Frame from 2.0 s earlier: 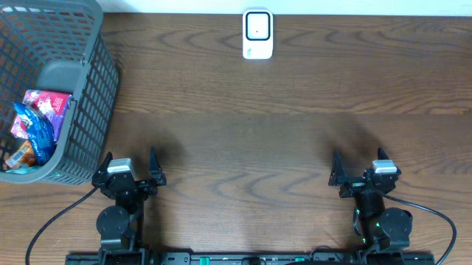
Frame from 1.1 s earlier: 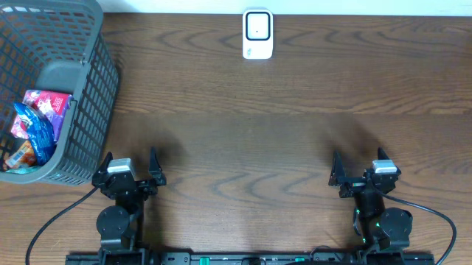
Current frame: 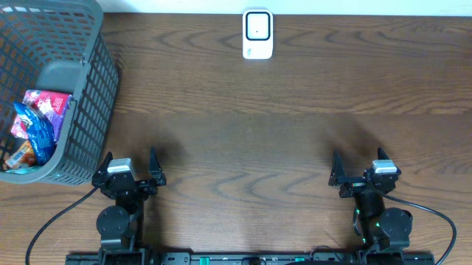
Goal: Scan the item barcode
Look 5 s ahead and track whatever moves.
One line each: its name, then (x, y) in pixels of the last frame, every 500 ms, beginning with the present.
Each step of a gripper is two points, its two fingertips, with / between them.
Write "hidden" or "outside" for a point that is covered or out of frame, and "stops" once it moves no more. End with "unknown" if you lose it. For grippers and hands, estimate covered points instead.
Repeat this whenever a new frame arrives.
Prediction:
robot's left gripper: (113, 153)/(152, 149) (113, 154)/(152, 148) (118, 153)/(156, 149) (114, 155)/(153, 151) (118, 139)/(158, 138) (123, 137)/(164, 138) (129, 134)/(169, 136) (124, 124)/(164, 122) (126, 108)/(165, 105) (122, 115)/(162, 111) (117, 109)/(158, 105)

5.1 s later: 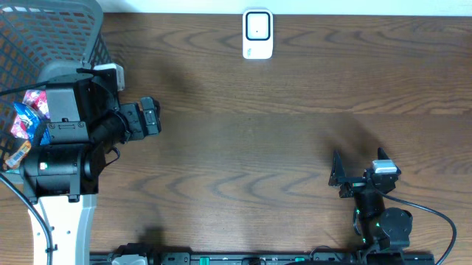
blue Oreo pack: (37, 132) (37, 132) (37, 132) (37, 132) (37, 132) (37, 132) (40, 131) (38, 121) (22, 93) (26, 76) (129, 67)
robot's left gripper: (115, 109)/(157, 105) (106, 105)/(149, 100) (34, 91)/(80, 70) (4, 93)/(39, 63) (13, 117)/(48, 93) (20, 143)/(53, 121) (43, 136)/(74, 116) (61, 125)/(63, 124) (23, 90)/(25, 88) (19, 62)/(22, 61) (152, 51)/(154, 50)

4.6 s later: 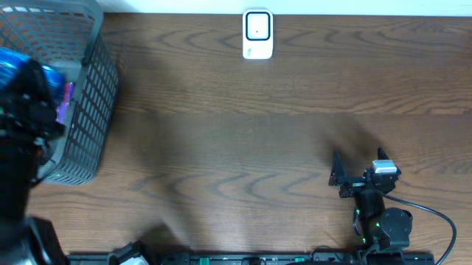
blue Oreo pack: (28, 74) (154, 66) (231, 71) (250, 89) (255, 94) (258, 94) (259, 98) (257, 102) (255, 105) stops
robot's left gripper: (37, 66)/(40, 64) (180, 50)/(181, 49) (235, 81)/(238, 81) (250, 97)/(253, 97) (255, 99)/(273, 98) (248, 83)/(261, 82) (256, 107)/(272, 106) (247, 119)/(263, 120) (247, 114)/(262, 115) (221, 79)/(238, 80) (45, 59)/(66, 44)

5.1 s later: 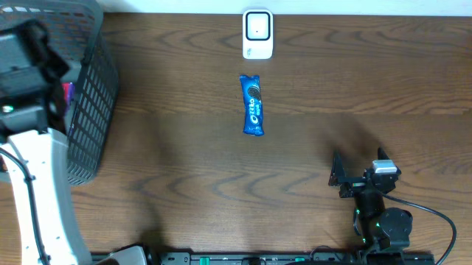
pink and purple packet: (46, 108) (46, 108) (46, 108) (46, 108) (46, 108) (46, 109) (70, 85) (111, 45) (195, 24) (288, 60) (293, 87)
robot's left gripper: (17, 71)/(39, 53) outside/(16, 93) (40, 116)/(60, 103) (58, 101)/(82, 92) (53, 112)/(77, 104) (57, 115)/(64, 113) (57, 117)/(59, 116) (10, 32)/(12, 31) (199, 16)/(200, 15) (290, 76)/(292, 76) (294, 107)/(295, 108)

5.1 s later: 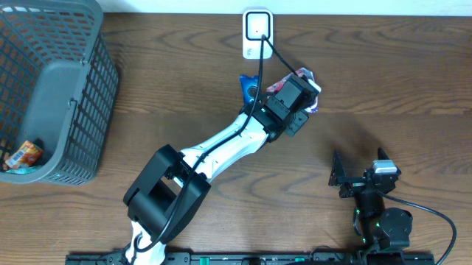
pink and purple packet: (294, 93) (299, 112) stops
light teal packet: (23, 168) (23, 168) (23, 168) (23, 168) hidden hidden hidden hidden hidden hidden (25, 119)
robot's left gripper: (295, 108)/(296, 108) (288, 102)/(301, 117) (272, 79)/(297, 103) (185, 34)/(225, 42) (33, 44)/(81, 28) outside/(28, 103) (7, 174)/(23, 140) (14, 178)/(25, 144) (24, 179)/(36, 147) (37, 160)/(37, 157) (27, 143)/(27, 141)

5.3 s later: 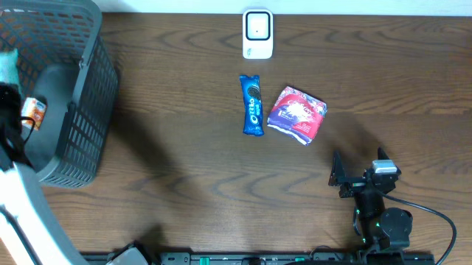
light teal packet: (6, 72) (105, 21) (233, 44) (220, 92) (225, 97) stops
robot's left gripper: (3, 96)/(3, 94) (105, 32)/(105, 30) (218, 56)/(219, 55) (205, 97)/(207, 96) (216, 97)/(222, 95) (222, 95)/(234, 90) (168, 42)/(186, 39) (16, 62)/(33, 51) outside/(18, 82) (16, 105)/(44, 103) (24, 109)/(50, 111)

